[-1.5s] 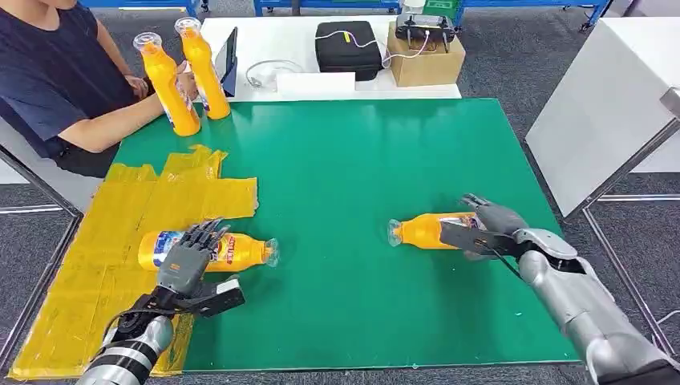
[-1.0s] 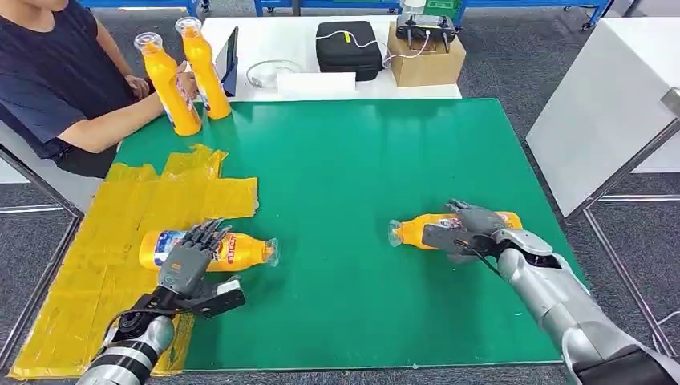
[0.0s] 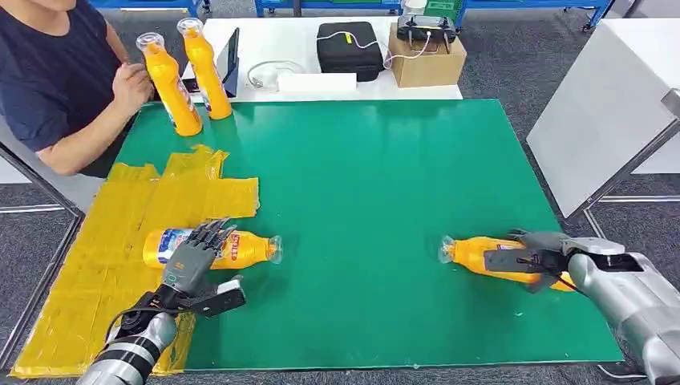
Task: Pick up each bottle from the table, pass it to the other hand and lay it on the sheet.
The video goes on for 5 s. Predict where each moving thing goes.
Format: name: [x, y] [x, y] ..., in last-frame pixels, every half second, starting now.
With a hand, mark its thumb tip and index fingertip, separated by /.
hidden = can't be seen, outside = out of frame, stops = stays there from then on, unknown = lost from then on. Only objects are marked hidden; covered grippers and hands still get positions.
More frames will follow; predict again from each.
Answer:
orange bottle: [212, 249] [212, 248] [212, 246] [209, 246] [206, 246] [181, 235] [89, 226] [61, 151] [90, 87] [121, 89] [121, 89]
orange bottle: [510, 262] [515, 266] [521, 270] [423, 247] [345, 229] [280, 226] [247, 228] [229, 242] [218, 262] [217, 277] [217, 278]
left robot hand: [224, 274]/[236, 227] [230, 271]/[235, 222] [236, 268]/[234, 218] [205, 252]/[218, 202] [178, 245]/[203, 192] [184, 261]/[198, 203] [208, 274]/[197, 211] [229, 278]/[202, 203] [235, 280]/[206, 196] [230, 285]/[205, 198] [231, 289]/[210, 202]
right robot hand: [525, 285]/[509, 235] [531, 288]/[518, 240] [537, 290]/[527, 246] [440, 267]/[438, 226] [365, 249]/[365, 210] [314, 252]/[305, 204] [288, 255]/[276, 203] [271, 269]/[260, 218] [256, 291]/[246, 241] [246, 309]/[240, 259] [246, 309]/[239, 259]
human hand on the left: [136, 65]/[148, 71] [138, 86]/[149, 93] [140, 107]/[151, 116] [136, 116]/[147, 126] [153, 184]/[148, 203] [145, 214]/[132, 234] [76, 200]/[61, 230] [72, 152]/[74, 177] [95, 97]/[110, 109] [108, 71]/[119, 78] [155, 72]/[168, 80]
human hand on the right: [140, 93]/[151, 94] [139, 95]/[149, 96] [138, 97]/[147, 98] [134, 96]/[143, 97] [130, 94]/[140, 96] [130, 93]/[139, 95] [130, 93]/[138, 95] [130, 93]/[138, 96] [130, 91]/[139, 95] [139, 77]/[149, 84] outside

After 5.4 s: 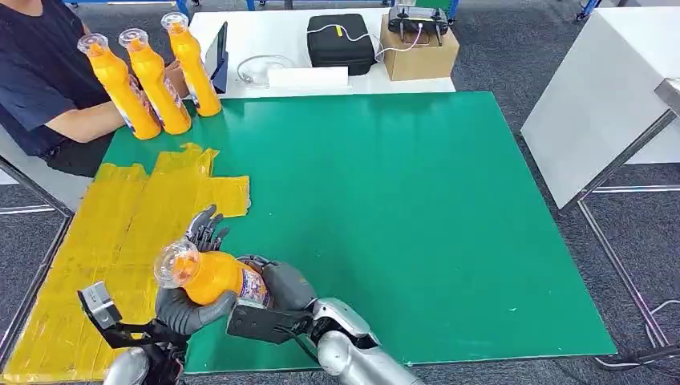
orange bottle: [218, 279] [217, 278] [217, 279] [214, 282] [211, 286] [214, 291] [219, 298] [222, 303] stops
left robot hand: [233, 294]/[215, 206] [233, 292]/[233, 247] [232, 292]/[233, 251] [228, 300]/[220, 229] [225, 306]/[213, 214] [225, 309]/[215, 217] [227, 312]/[218, 220] [228, 315]/[220, 222] [228, 315]/[220, 222] [228, 311]/[221, 225] [226, 304]/[227, 261]
right robot hand: [245, 307]/[238, 258] [244, 307]/[237, 257] [244, 307]/[237, 257] [241, 311]/[232, 260] [239, 313]/[230, 262] [241, 317]/[232, 266] [245, 323]/[236, 273] [249, 328]/[239, 278] stops

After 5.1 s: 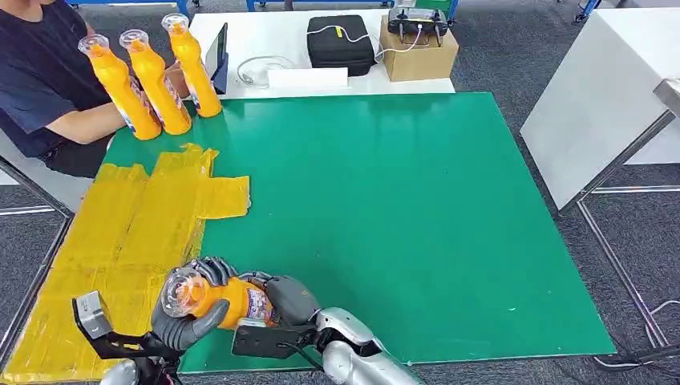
orange bottle: [223, 301] [223, 301] [224, 301] [224, 303] [221, 301] [216, 301] [176, 273] [164, 277] [152, 281] [172, 265] [186, 248]
left robot hand: [225, 302]/[228, 270] [225, 302]/[228, 270] [226, 302]/[229, 270] [227, 303]/[230, 271] [221, 300]/[225, 266] [210, 298]/[209, 266] [205, 263]/[189, 253] [213, 276]/[208, 253] [221, 289]/[226, 252] [228, 285]/[234, 249] [237, 284]/[233, 240]
right robot hand: [250, 327]/[240, 277] [250, 327]/[240, 277] [250, 329]/[240, 274] [250, 336]/[241, 273] [255, 337]/[245, 273] [266, 313]/[262, 242] [275, 316]/[273, 244] [276, 313]/[272, 240] [276, 311]/[271, 236] [270, 309]/[259, 235] [269, 310]/[257, 237]
human hand on the left: [176, 64]/[191, 72] [176, 64]/[191, 72] [176, 64]/[191, 72] [176, 64]/[191, 72] [176, 64]/[191, 72] [176, 64]/[191, 72] [176, 64]/[191, 72] [176, 64]/[191, 72] [176, 64]/[191, 72] [185, 68]/[199, 76] [185, 74]/[199, 81]

